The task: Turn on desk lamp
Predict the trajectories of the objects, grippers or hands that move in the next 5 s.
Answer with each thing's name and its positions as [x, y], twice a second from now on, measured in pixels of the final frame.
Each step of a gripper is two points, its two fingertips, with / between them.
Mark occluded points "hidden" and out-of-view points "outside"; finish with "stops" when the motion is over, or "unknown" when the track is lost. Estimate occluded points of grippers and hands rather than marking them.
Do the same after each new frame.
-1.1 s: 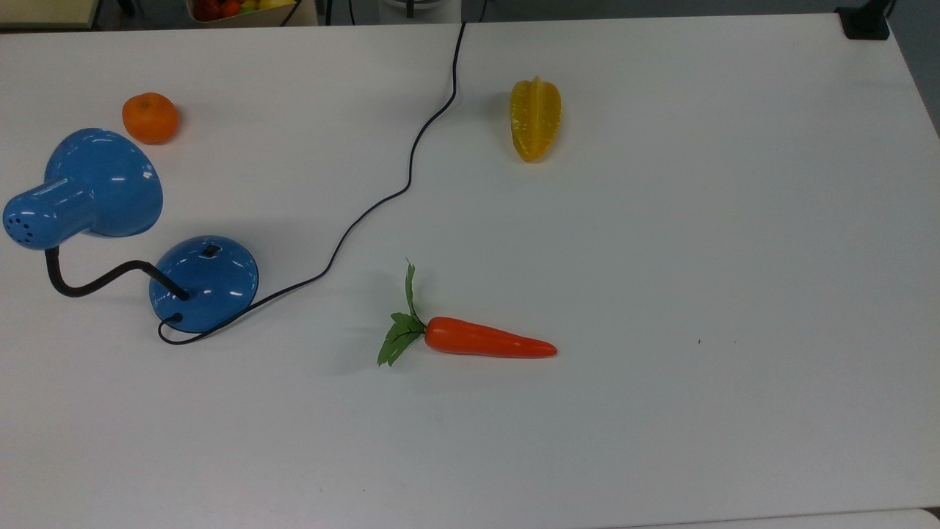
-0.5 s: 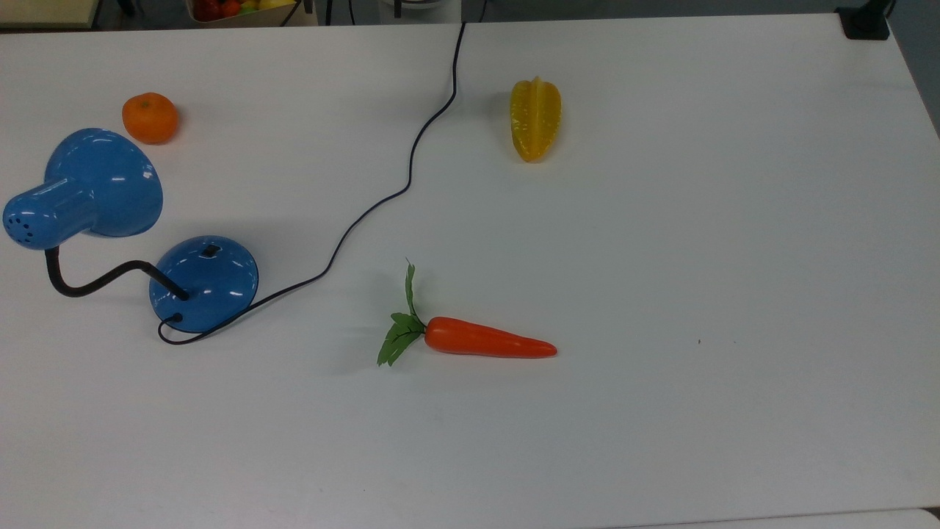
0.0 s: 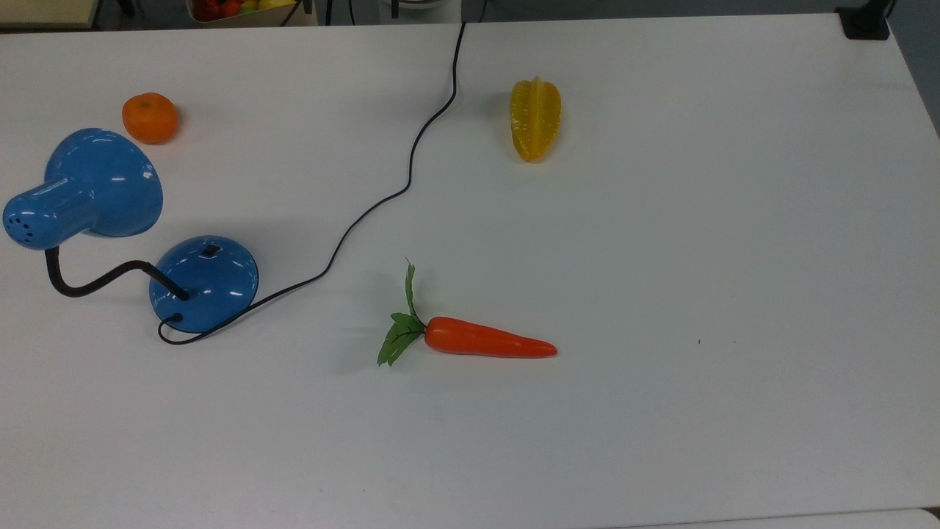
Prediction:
gripper: [309, 6]/[387, 9] [339, 15]/[361, 16] [350, 19]/[350, 19] [300, 75]/[301, 75] [263, 147]/[264, 147] [228, 205]/[229, 205] [210, 232]/[210, 232] [203, 250]/[204, 250] [203, 254]/[203, 254] [201, 259]/[202, 259] [200, 263]/[201, 263]

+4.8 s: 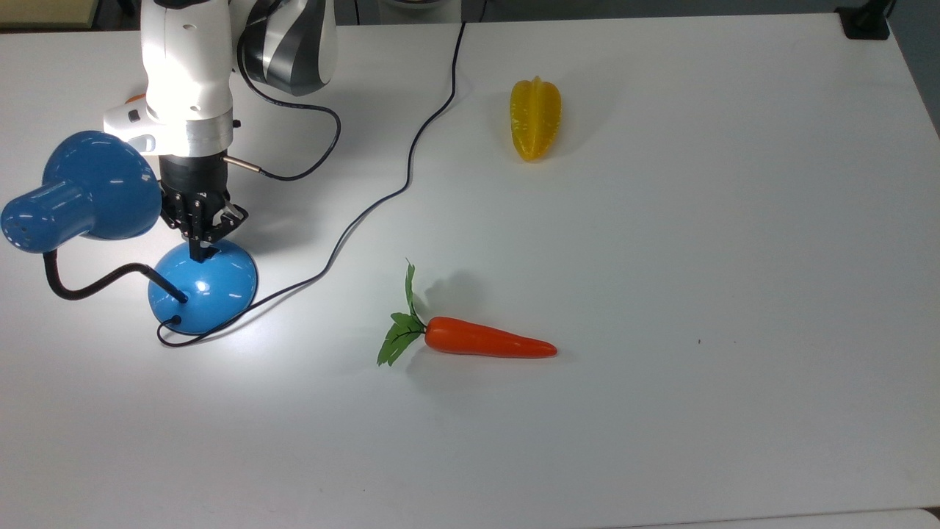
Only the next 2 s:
gripper: [200, 263]/[201, 263] [203, 262]/[203, 262] [283, 217]/[284, 217] [362, 64]/[363, 64] [334, 22]/[384, 26]

